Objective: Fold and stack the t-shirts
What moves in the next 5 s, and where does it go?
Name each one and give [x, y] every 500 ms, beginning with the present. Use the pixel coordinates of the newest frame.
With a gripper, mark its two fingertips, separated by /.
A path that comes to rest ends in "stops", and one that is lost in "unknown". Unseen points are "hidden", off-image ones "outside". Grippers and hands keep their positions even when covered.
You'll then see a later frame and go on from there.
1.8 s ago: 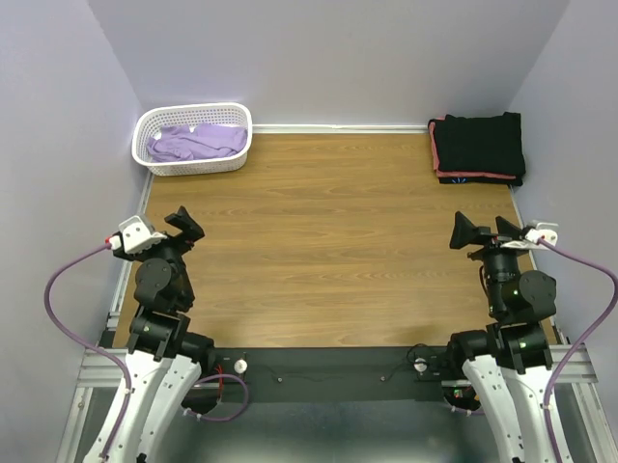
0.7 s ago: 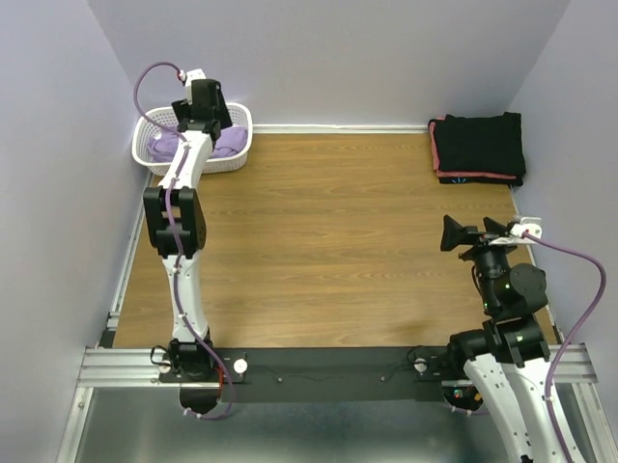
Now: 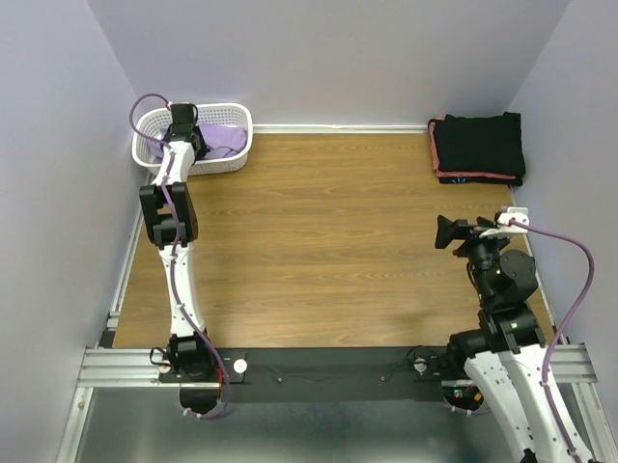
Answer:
purple t-shirt: [197, 143] [206, 119] [264, 144] [317, 192] [300, 268] [301, 268] [335, 243] [370, 222] [369, 221] [361, 223] [359, 219]
robot's left gripper: [199, 155]/[199, 155] [194, 106]/[194, 106] [249, 19]/[249, 19] [267, 118]/[288, 122] [253, 211]/[279, 211] [237, 240]/[265, 238] [235, 236]/[262, 235] [237, 234]/[265, 233] stops
robot's right gripper: [442, 214]/[476, 216] [442, 215]/[476, 216] [444, 215]/[479, 216] [444, 214]/[479, 216] [386, 233]/[410, 233] [347, 287]/[361, 286] [380, 226]/[380, 226] [382, 229]/[403, 231] [360, 275]/[380, 269] [357, 269]/[357, 269] [372, 201]/[372, 201]

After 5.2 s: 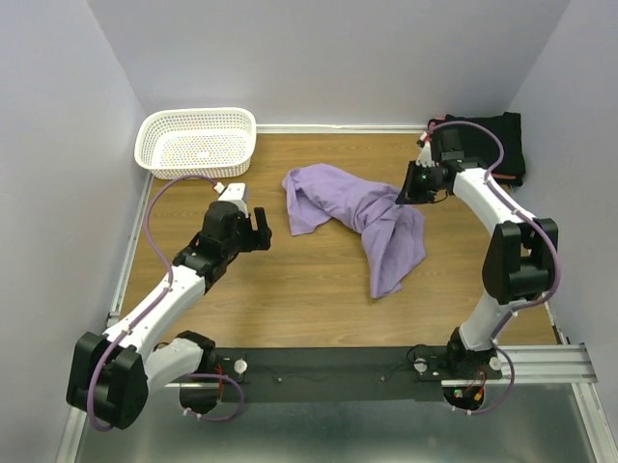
purple t-shirt: [361, 215] [360, 216] [359, 216] [359, 216] [361, 217] [350, 223] [325, 229] [327, 237] stops
robot's left gripper: [245, 232]/[271, 232] [311, 225]/[333, 226] [344, 228]/[363, 228] [353, 225]/[359, 225] [353, 214]/[353, 214] [288, 203]/[288, 203] [256, 214]/[271, 216] [232, 233]/[258, 226] [232, 255]/[242, 242] [241, 257]/[247, 247] [242, 248]/[242, 248]
robot's right gripper: [396, 202]/[397, 202] [393, 215]/[413, 219] [387, 261]/[406, 267] [391, 260]/[411, 267] [400, 263]/[406, 265] [429, 239]/[429, 239] [435, 232]/[435, 232] [433, 234]/[433, 234] [428, 238]/[428, 238] stops

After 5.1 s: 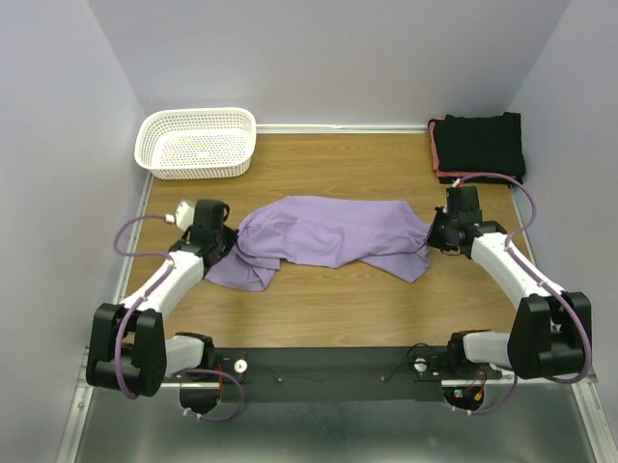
purple t-shirt: [324, 237] [301, 228] stops
robot's left gripper: [233, 234]/[233, 234] [193, 182]/[193, 182] [198, 200]/[198, 200] [198, 199]/[198, 199] [196, 198]/[196, 198] [186, 198]/[186, 198] [192, 199]/[192, 199] stops
robot's right gripper: [429, 241]/[429, 241] [430, 213]/[431, 214] [411, 208]/[429, 213] [394, 254]/[410, 260] [393, 259]/[393, 259] [408, 227]/[408, 227] [374, 190]/[378, 190] [379, 182]/[390, 184] [400, 214]/[402, 215] [405, 204]/[408, 206] [391, 205]/[394, 208]

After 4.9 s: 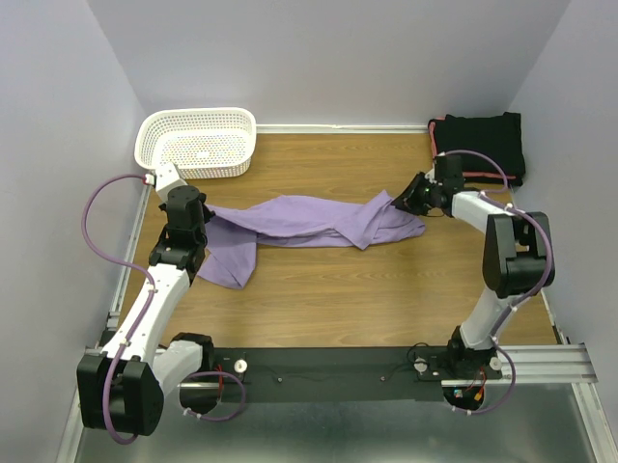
purple t-shirt: [301, 230] [301, 230] [301, 230] [301, 230] [301, 230] [301, 230] [301, 230] [311, 238] [312, 239] [312, 235] [313, 229]
robot's right gripper: [393, 203]/[396, 206] [389, 203]/[393, 207] [388, 201]/[392, 205] [388, 197]/[391, 200] [387, 209]/[389, 211] [385, 207]/[388, 210] [393, 200]/[393, 200] [410, 256]/[418, 260] [409, 254]/[416, 257] [397, 226]/[403, 228] [397, 200]/[414, 206]

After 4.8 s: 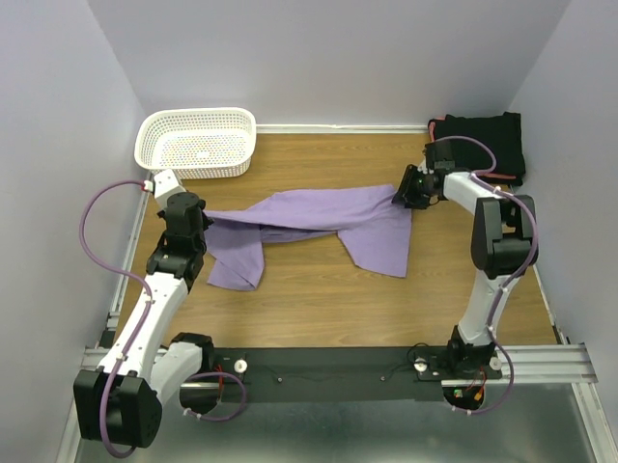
purple t-shirt: [313, 229] [313, 229] [313, 229] [312, 229] [308, 226] [302, 155] [306, 156] [317, 226] [325, 272] [324, 253] [324, 250]
robot's left gripper: [193, 208]/[193, 208] [193, 208]/[193, 208] [193, 208]/[193, 208] [193, 208]/[193, 208] [192, 206]/[192, 206] [149, 83]/[149, 83] [34, 142]/[34, 142] [126, 129]/[126, 129] [216, 182]/[216, 182] [223, 180]/[223, 180] [216, 178]/[216, 178]
robot's right gripper: [393, 201]/[405, 206] [393, 236]/[412, 240] [395, 264]/[412, 266] [395, 268]/[404, 269] [403, 259]/[403, 259] [474, 74]/[474, 74] [616, 68]/[616, 68] [570, 77]/[570, 77] [430, 154]/[430, 154] [422, 162]/[422, 162] [430, 152]/[430, 152]

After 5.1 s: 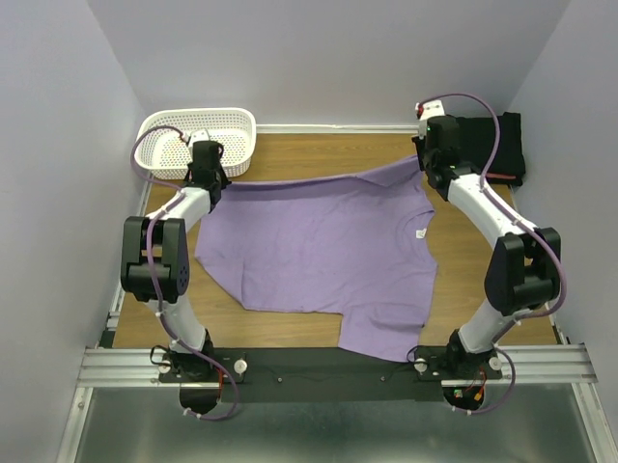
purple t-shirt: [324, 250] [324, 256] [323, 261] [323, 264] stops
robot's left gripper: [216, 178]/[216, 178] [210, 179]/[210, 179] [207, 188]/[207, 188] [204, 200]/[204, 200] [204, 215]/[204, 215] [203, 218]/[203, 218] [203, 233]/[207, 232] [192, 215]/[208, 206] [202, 214]/[213, 208] stops
robot's right gripper: [431, 153]/[431, 153] [425, 193]/[425, 193] [424, 204]/[424, 204] [425, 219]/[425, 219] [425, 240]/[425, 240] [425, 233]/[425, 233] [417, 247]/[420, 248] [416, 216]/[432, 222] [414, 187]/[420, 194] stops

